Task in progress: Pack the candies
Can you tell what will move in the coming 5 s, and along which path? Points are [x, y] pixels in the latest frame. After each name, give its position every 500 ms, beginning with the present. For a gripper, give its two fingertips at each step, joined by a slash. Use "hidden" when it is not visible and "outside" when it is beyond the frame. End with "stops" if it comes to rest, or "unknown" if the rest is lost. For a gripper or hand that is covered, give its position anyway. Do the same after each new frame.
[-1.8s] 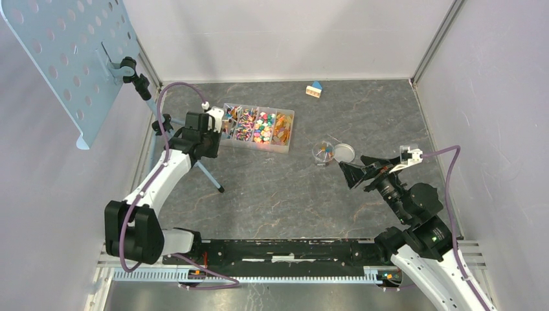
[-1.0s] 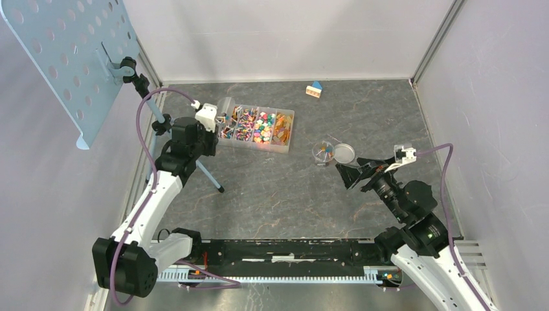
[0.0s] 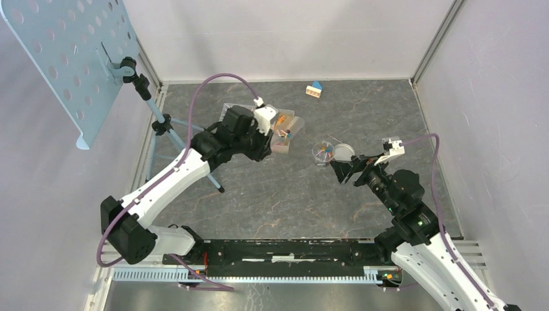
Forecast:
clear plastic scoop: [287, 131] [299, 141] [311, 152] [313, 154] [313, 152] [312, 150] [310, 148] [285, 139] [243, 127] [220, 130] [218, 131]
robot's left gripper: [265, 148]/[270, 151] [283, 161]/[288, 165] [295, 162]/[299, 166] [296, 161]/[301, 165] [296, 157]/[301, 161] [297, 156]/[302, 160] [296, 154]/[301, 158] [281, 147]/[286, 151] [227, 133]/[233, 135] [205, 134]/[212, 135] [209, 131]/[216, 133]
robot's right gripper: [332, 160]/[351, 156] [329, 147]/[329, 147] [321, 147]/[321, 147] [318, 150]/[318, 150] [317, 150]/[317, 150] [317, 152]/[317, 152] [318, 153]/[319, 152] [324, 141]/[341, 138] [343, 146]/[365, 141] [340, 149]/[363, 144] [338, 150]/[361, 145]

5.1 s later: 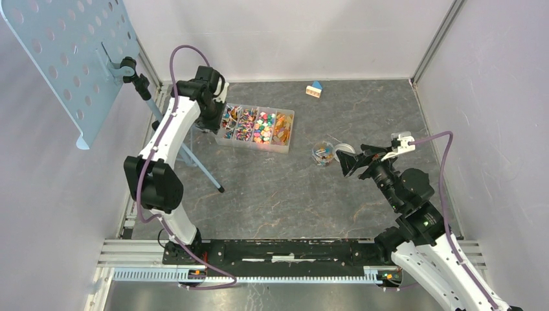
clear plastic scoop: [220, 131] [222, 131] [226, 130] [228, 129] [229, 128] [229, 128] [229, 127] [229, 126] [228, 124] [227, 123] [229, 115]
robot's left gripper: [210, 131]/[216, 133] [211, 133]/[217, 134] [214, 131]/[220, 133] [215, 138]/[221, 139] [214, 142]/[220, 143] [214, 145]/[220, 146] [214, 145]/[219, 147] [213, 144]/[219, 146] [212, 145]/[218, 147] [213, 145]/[219, 147] [217, 137]/[223, 139]

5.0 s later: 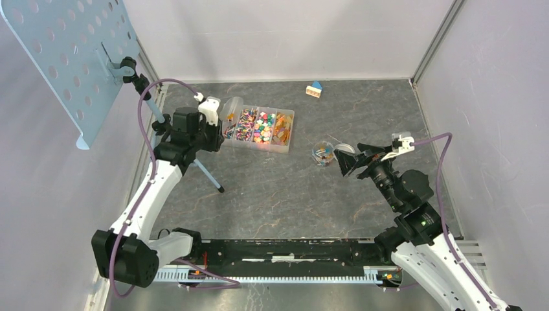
clear plastic scoop: [229, 114] [283, 124] [325, 146] [337, 156] [339, 158] [324, 156] [319, 154] [316, 153] [291, 143] [260, 131] [227, 121]
robot's left gripper: [218, 136]/[224, 138] [261, 138]/[266, 142] [299, 160]/[303, 166] [317, 172]/[321, 178] [315, 170]/[319, 176] [305, 159]/[309, 165] [298, 153]/[303, 158] [300, 148]/[305, 153] [295, 145]/[300, 150] [261, 127]/[267, 130] [215, 122]/[222, 123]
robot's right gripper: [336, 149]/[357, 144] [336, 152]/[358, 147] [343, 153]/[351, 151] [345, 152]/[345, 152] [335, 154]/[335, 154] [327, 153]/[327, 153] [320, 153]/[320, 153] [316, 145]/[316, 145] [321, 138]/[326, 138] [337, 143]/[359, 138] [341, 156]/[363, 151]

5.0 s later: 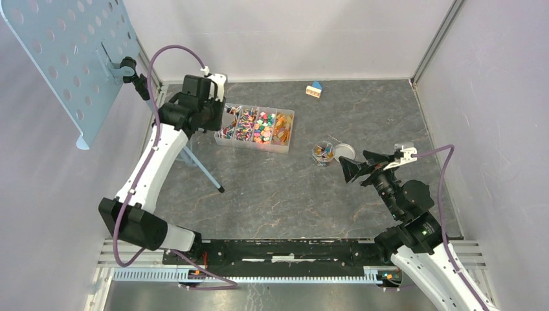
clear plastic scoop: [225, 121] [209, 124] [214, 125] [218, 127] [223, 128] [227, 129] [228, 128] stops
robot's left gripper: [214, 121]/[220, 123] [200, 125]/[206, 126] [207, 121]/[214, 122] [211, 125]/[217, 127] [216, 126]/[222, 128] [216, 137]/[221, 139] [215, 140]/[221, 142] stops

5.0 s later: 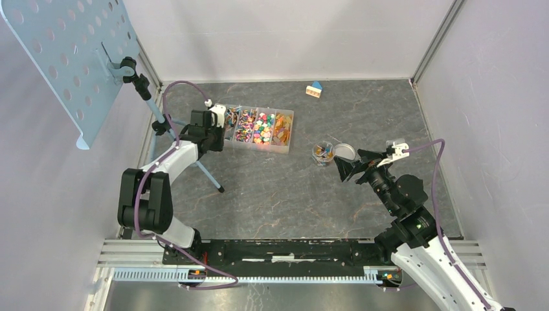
clear plastic scoop: [228, 125] [228, 124] [228, 123] [227, 122] [225, 119] [223, 114] [226, 111] [245, 113] [279, 132] [312, 157] [317, 159]
robot's left gripper: [217, 142]/[223, 144] [216, 144]/[222, 146] [215, 142]/[221, 144] [214, 142]/[220, 143] [214, 140]/[220, 142] [210, 136]/[217, 137] [212, 132]/[218, 134] [228, 134]/[234, 137] [262, 148]/[267, 153] [290, 167]/[294, 173] [295, 168]/[299, 173]
robot's right gripper: [336, 155]/[358, 150] [336, 155]/[358, 150] [336, 155]/[358, 149] [337, 155]/[359, 149] [338, 157]/[360, 150] [337, 158]/[359, 152] [338, 157]/[360, 151] [342, 155]/[364, 151] [341, 156]/[364, 152] [335, 153]/[353, 149] [329, 149]/[329, 149]

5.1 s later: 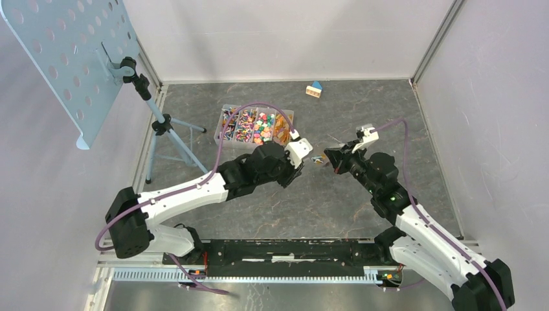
clear plastic scoop: [317, 159] [316, 158] [315, 156] [315, 155] [315, 154] [313, 152] [296, 143] [263, 131] [266, 129] [273, 136] [276, 137]
robot's left gripper: [296, 166]/[301, 172] [297, 162]/[302, 167] [296, 158]/[300, 163] [299, 154]/[304, 159] [300, 151]/[305, 155] [301, 146]/[305, 151] [288, 149]/[292, 155] [252, 133]/[257, 138] [257, 127]/[263, 129] [266, 133]/[272, 135] [270, 133]/[275, 136]
robot's right gripper: [326, 149]/[326, 149] [321, 153]/[321, 153] [318, 153]/[318, 153] [318, 151]/[318, 151] [318, 152]/[318, 152] [318, 147]/[319, 147] [322, 145]/[343, 140] [337, 150]/[359, 145] [337, 153]/[359, 148] stops

